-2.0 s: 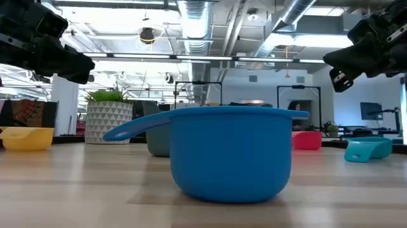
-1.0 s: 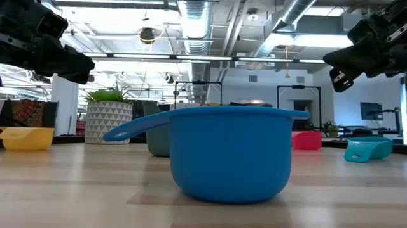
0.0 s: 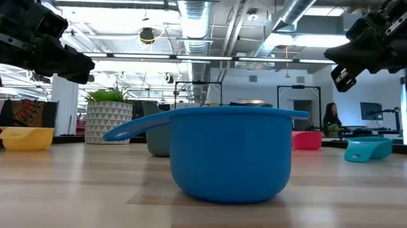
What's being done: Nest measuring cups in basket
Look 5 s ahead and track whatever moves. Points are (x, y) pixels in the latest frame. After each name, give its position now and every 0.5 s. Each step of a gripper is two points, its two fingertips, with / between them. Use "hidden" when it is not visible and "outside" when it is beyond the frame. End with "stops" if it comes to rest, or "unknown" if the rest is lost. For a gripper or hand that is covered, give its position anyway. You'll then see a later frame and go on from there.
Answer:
pink measuring cup: (306, 140) (306, 140) (306, 140) (306, 140) (306, 140) (306, 140) (306, 140) (306, 140) (307, 140) (290, 128) (238, 98)
robot's left gripper: (93, 66)/(93, 66) (105, 54)/(105, 54) (108, 70)/(108, 70) (110, 72)/(110, 72) (109, 76)/(109, 76) (106, 77)/(106, 77) (110, 86)/(110, 86) stops
robot's right gripper: (329, 51)/(326, 55) (315, 60)/(314, 63) (312, 88)/(313, 90) (309, 89)/(311, 91) (302, 76)/(303, 78) (300, 79)/(301, 81) (307, 95)/(312, 97) (314, 124)/(330, 126) (313, 139)/(322, 140) (295, 126)/(296, 126) (238, 92)/(238, 93)

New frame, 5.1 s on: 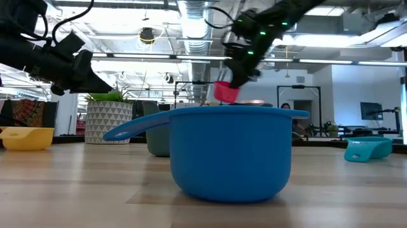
pink measuring cup: (226, 91) (201, 109) hidden hidden hidden hidden hidden hidden hidden hidden hidden
robot's left gripper: (109, 88)/(112, 87) (106, 99)/(108, 98) (105, 99)/(107, 98) (105, 99)/(107, 98) (110, 77)/(112, 75) (108, 93)/(108, 93) (131, 83)/(131, 81) (148, 85)/(147, 84) (89, 84)/(89, 87) (50, 107)/(51, 110) (33, 124)/(36, 126)
robot's right gripper: (226, 91)/(226, 91) (199, 109)/(199, 109) (198, 112)/(199, 112) (197, 111)/(201, 112) (194, 88)/(199, 90) (208, 69)/(214, 75) (210, 51)/(215, 59) (232, 61)/(237, 64) (248, 69)/(255, 71) (254, 76)/(260, 79) (249, 80)/(256, 83)

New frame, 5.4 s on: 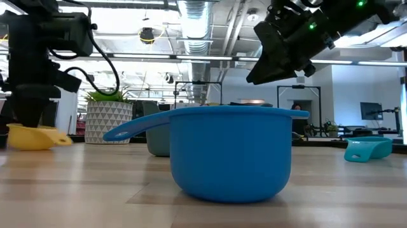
yellow measuring cup: (35, 137) (53, 139) (77, 135) (91, 114) (106, 94) (121, 73) (131, 68) (145, 61) (173, 48) (198, 58) (197, 72)
robot's left gripper: (25, 130)/(27, 132) (52, 132)/(52, 132) (71, 122)/(71, 122) (99, 90)/(99, 90) (95, 76)/(95, 76) (109, 57)/(109, 57) (117, 53)/(117, 53) (130, 46)/(130, 45) (152, 33)/(152, 33) (181, 51)/(181, 51) (178, 60)/(179, 60)
robot's right gripper: (248, 81)/(255, 84) (248, 81)/(254, 83) (241, 74)/(248, 78) (224, 59)/(228, 65) (205, 19)/(207, 26) (203, 14)/(206, 25) (202, 13)/(206, 27) (202, 23)/(206, 33) (200, 17)/(205, 23) (197, 26)/(199, 27) (189, 66)/(191, 61)

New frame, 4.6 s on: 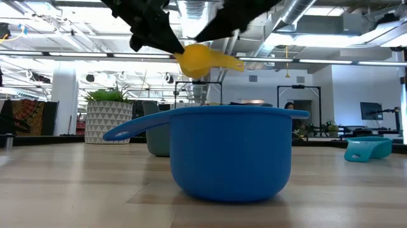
yellow measuring cup: (203, 61) (195, 75) (198, 86) (203, 104) hidden hidden hidden hidden hidden hidden hidden
robot's left gripper: (183, 51)/(183, 51) (177, 62)/(177, 62) (174, 63)/(175, 62) (153, 64)/(158, 65) (150, 68)/(155, 69) (145, 72)/(150, 72) (145, 72)/(150, 73) (146, 72)/(150, 73) (134, 74)/(138, 75) (131, 79)/(134, 80) (141, 111)/(143, 115)
robot's right gripper: (195, 42)/(197, 40) (189, 67)/(191, 63) (194, 74)/(195, 74) (210, 100)/(210, 101) (203, 115)/(204, 115) (207, 117)/(210, 118) (207, 116)/(212, 118) (204, 115)/(210, 117) (195, 91)/(201, 92) (235, 82)/(240, 80) (262, 69)/(266, 75)

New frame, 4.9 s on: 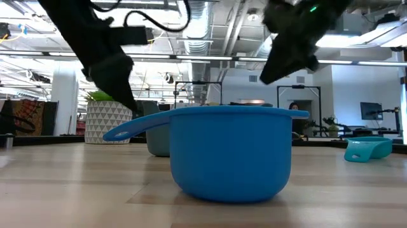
blue measuring cup: (224, 151) (224, 151) (224, 151) (224, 151) (222, 149) (212, 141) (196, 136) (176, 133) (151, 125) (117, 102) (119, 88)
grey-green plastic basket: (211, 132) (220, 133) (220, 133) (220, 133) (221, 133) (229, 133) (233, 133) (235, 134) stops
robot's left gripper: (135, 103)/(137, 106) (163, 97)/(162, 96) (171, 41)/(168, 34) (207, 39)/(201, 22) (228, 86)/(221, 76) (222, 121)/(217, 115) (207, 135)/(204, 132) (197, 129)/(197, 129) (165, 115)/(165, 115) (133, 80)/(133, 80) (123, 76)/(123, 76)
robot's right gripper: (262, 80)/(266, 83) (277, 63)/(281, 75) (303, 37)/(305, 54) (319, 37)/(318, 54) (323, 50)/(321, 63) (324, 52)/(322, 65) (324, 52)/(323, 65) (324, 53)/(322, 65) (297, 44)/(297, 55) (270, 48)/(272, 57) (269, 47)/(271, 56)

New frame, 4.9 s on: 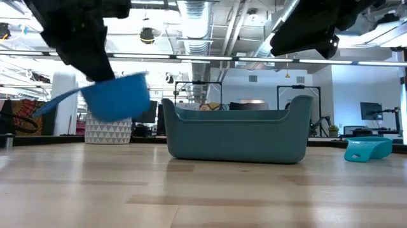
blue measuring cup: (110, 98) (155, 48) (180, 50) (193, 50) (199, 41) (206, 36) (207, 39) (205, 56) (205, 86) (202, 108) (206, 111)
robot's left gripper: (120, 88)/(120, 88) (152, 42)/(152, 42) (177, 44)/(177, 43) (184, 48)/(185, 47) (189, 39)/(190, 39) (197, 38)/(197, 37) (197, 38)/(198, 37) (185, 46)/(189, 43) (177, 48)/(182, 45) (172, 52)/(177, 51) (171, 52)/(175, 51)
robot's right gripper: (272, 47)/(274, 55) (258, 47)/(262, 54) (242, 54)/(252, 59) (219, 30)/(228, 38) (205, 41)/(215, 53) (190, 43)/(199, 56) (192, 52)/(193, 53) (194, 72)/(194, 72) (208, 84)/(208, 84) (206, 95)/(206, 96) (214, 98)/(214, 99)

